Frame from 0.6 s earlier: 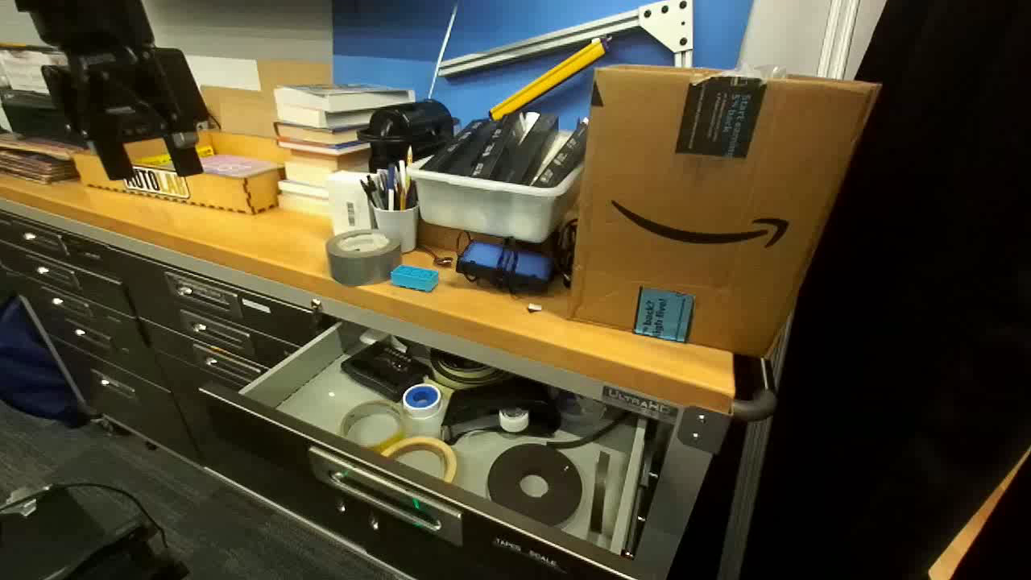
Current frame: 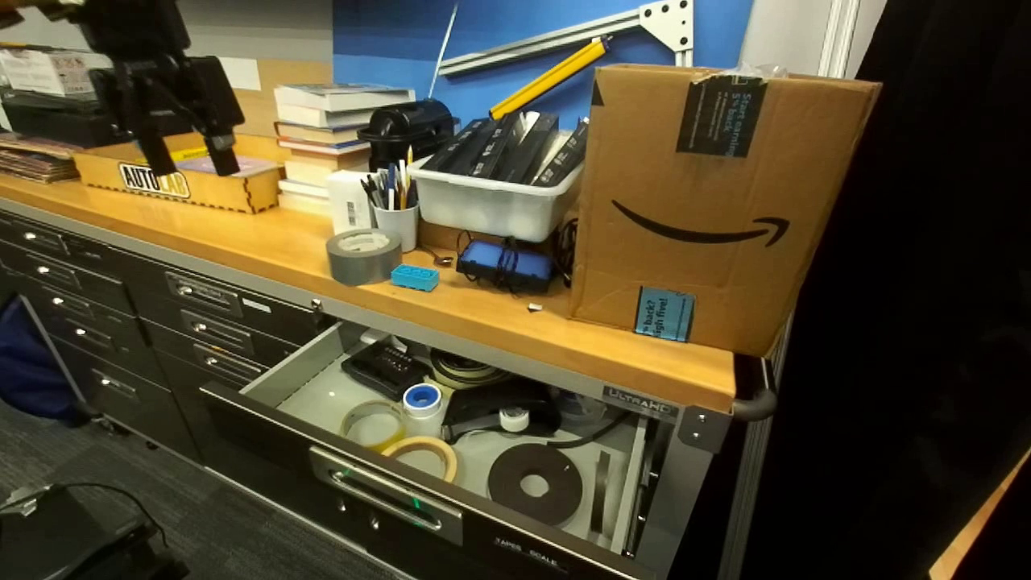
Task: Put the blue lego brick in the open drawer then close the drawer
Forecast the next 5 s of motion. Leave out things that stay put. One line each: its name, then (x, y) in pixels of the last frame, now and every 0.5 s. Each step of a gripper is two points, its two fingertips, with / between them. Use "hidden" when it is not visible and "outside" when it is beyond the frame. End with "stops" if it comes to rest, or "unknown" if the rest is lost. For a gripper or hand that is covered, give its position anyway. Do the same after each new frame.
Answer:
blue lego brick: (414, 279) (414, 279) (414, 279) (414, 279) (414, 279) (405, 294) (393, 314) (382, 340) (387, 432) (416, 456) (416, 456)
gripper: (229, 173)/(169, 174) (356, 216)/(313, 209) (411, 256)/(380, 244) (419, 276)/(400, 258) (427, 286)/(413, 264) (425, 288)/(418, 274) (417, 291)/(414, 281) (393, 341)/(386, 330) (389, 396)/(377, 370) (335, 435)/(299, 391) (256, 565)/(196, 501)

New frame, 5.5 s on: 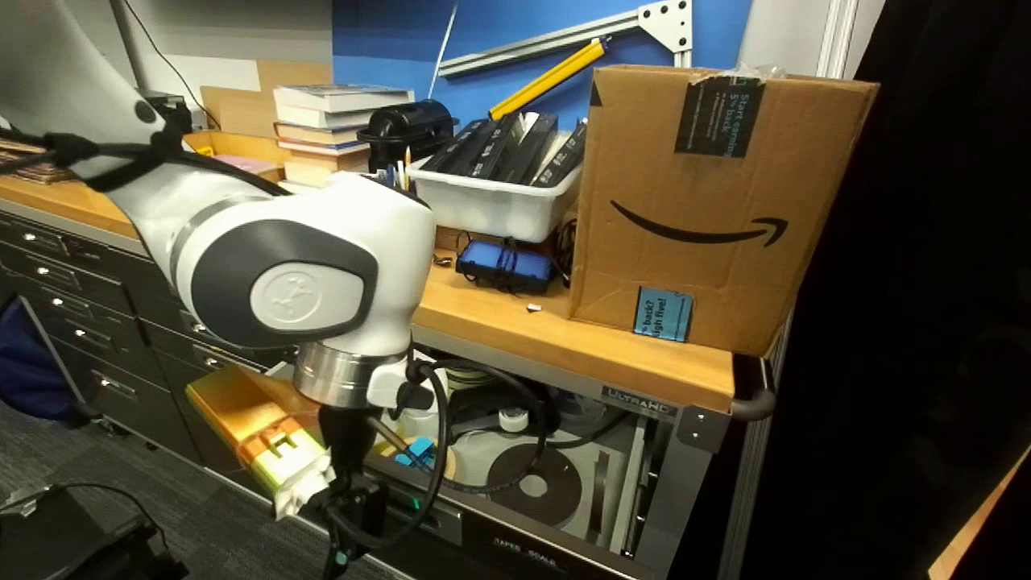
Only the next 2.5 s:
blue lego brick: (416, 456) (435, 426) (456, 395) hidden hidden hidden
black drawer with metal handle: (448, 441) (463, 420) (485, 392) (499, 375) stops
gripper: (328, 576)/(278, 518) (409, 510)/(371, 463) (469, 448)/(438, 410) (485, 428)/(461, 394) (477, 401)/(453, 367) (384, 382)/(356, 350)

